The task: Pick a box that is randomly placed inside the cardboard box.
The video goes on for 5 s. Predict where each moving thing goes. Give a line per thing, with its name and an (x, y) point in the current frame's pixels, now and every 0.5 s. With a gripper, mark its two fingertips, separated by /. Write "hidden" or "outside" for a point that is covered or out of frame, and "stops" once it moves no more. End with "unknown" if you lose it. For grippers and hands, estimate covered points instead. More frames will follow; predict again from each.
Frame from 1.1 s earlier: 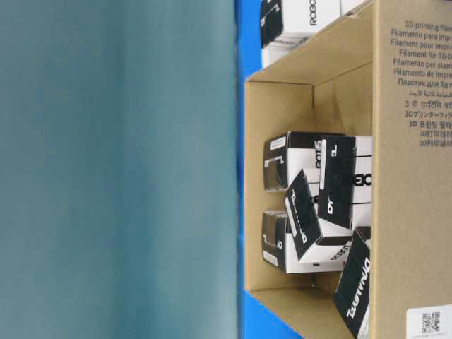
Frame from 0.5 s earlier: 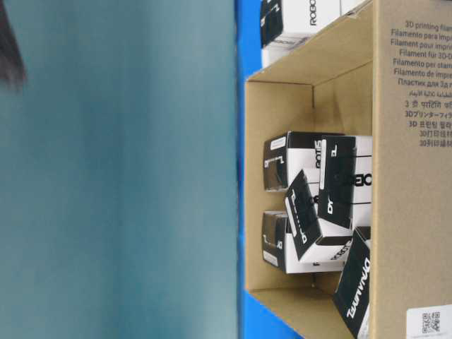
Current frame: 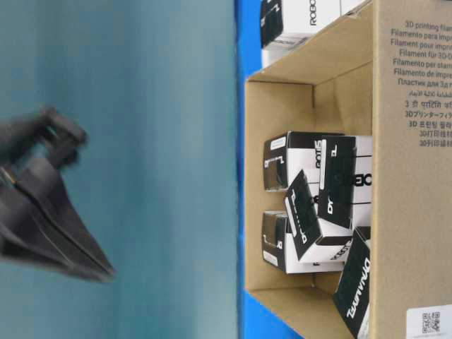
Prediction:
black and white small box: (303, 242) (303, 242) (303, 242) (303, 242) (303, 242) (298, 246) (209, 214) (72, 158) (86, 10) hidden hidden
black robot gripper: (114, 272)/(110, 279) (183, 264)/(180, 271) (228, 249)/(226, 270) (258, 229)/(256, 273) (288, 209)/(286, 276) (300, 208)/(296, 279) (219, 180)/(215, 247) (96, 126)/(93, 190) (102, 4)/(99, 35) outside outside

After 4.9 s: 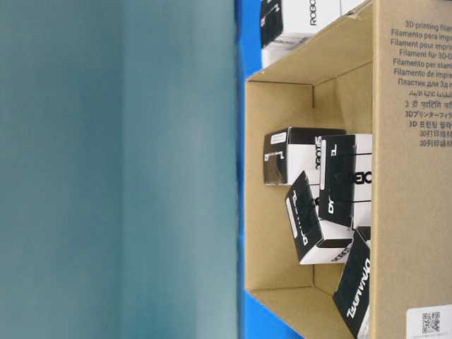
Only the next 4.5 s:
black robot gripper: outside outside outside (200, 10)/(186, 19) (113, 64)/(68, 98) (33, 99)/(25, 102) outside outside outside outside

